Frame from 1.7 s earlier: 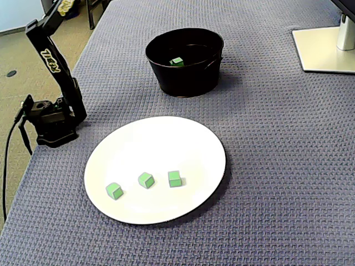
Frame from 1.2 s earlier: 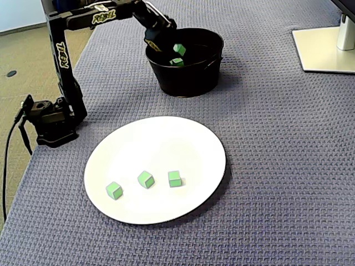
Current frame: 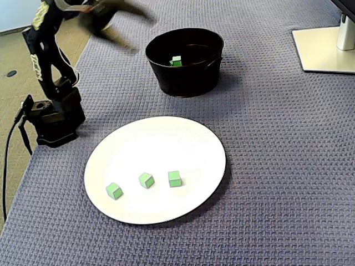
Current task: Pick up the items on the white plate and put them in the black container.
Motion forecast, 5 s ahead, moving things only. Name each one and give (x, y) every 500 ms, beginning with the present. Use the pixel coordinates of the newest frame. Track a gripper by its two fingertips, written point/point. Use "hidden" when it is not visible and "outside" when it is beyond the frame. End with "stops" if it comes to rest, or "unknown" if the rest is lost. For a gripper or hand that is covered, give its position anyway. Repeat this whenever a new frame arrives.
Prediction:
green cube: (114, 191) (114, 191) (114, 191) (114, 191) (114, 191) (111, 189) (123, 124) hidden (171, 44) hidden hidden
gripper: (136, 55)/(147, 41) (80, 169)/(83, 177) (94, 183)/(103, 196) (101, 190)/(110, 202) (105, 193)/(111, 200) (108, 191)/(110, 193) (108, 167)/(109, 167) outside (176, 32)/(177, 30) (173, 59)/(176, 52) outside

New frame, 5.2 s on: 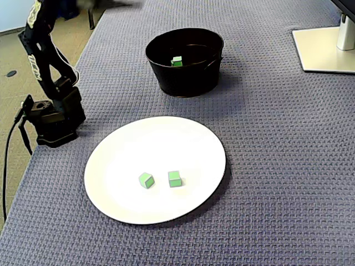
green cube: (146, 180) (146, 180) (146, 180) (146, 180) (146, 180) (143, 179) (146, 146) (181, 27) (192, 47) (192, 67) (192, 67)
gripper: (144, 5)/outside (107, 175)/(118, 176) (117, 175)/(135, 191) (131, 182)/(150, 200) (138, 177)/(155, 193) (140, 176)/(143, 178) (136, 172)/(138, 173) (192, 13)/(193, 11) (176, 48)/(179, 44) (185, 30)/(197, 12) (162, 100)/(186, 83)

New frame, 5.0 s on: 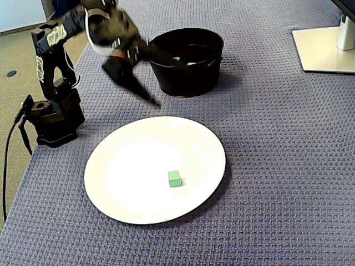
green cube: (175, 178) (175, 178) (175, 178) (175, 178) (168, 168) (168, 126) (189, 8) (180, 46) (187, 61) stops
gripper: (162, 100)/(186, 83) (148, 164)/(178, 158) (153, 175)/(182, 171) (154, 187)/(180, 184) (157, 188)/(160, 188) (166, 142)/(168, 141) (191, 12)/(191, 10) (177, 54)/(178, 53) (168, 32)/(170, 28) (128, 75)/(128, 75) (121, 123)/(121, 123)

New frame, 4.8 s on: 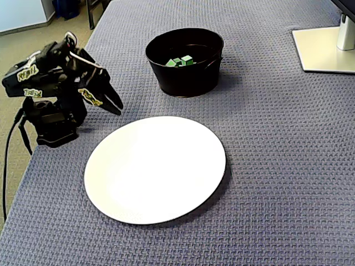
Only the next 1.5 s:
gripper: (121, 114)/(121, 114) (112, 127)/(112, 127) stops

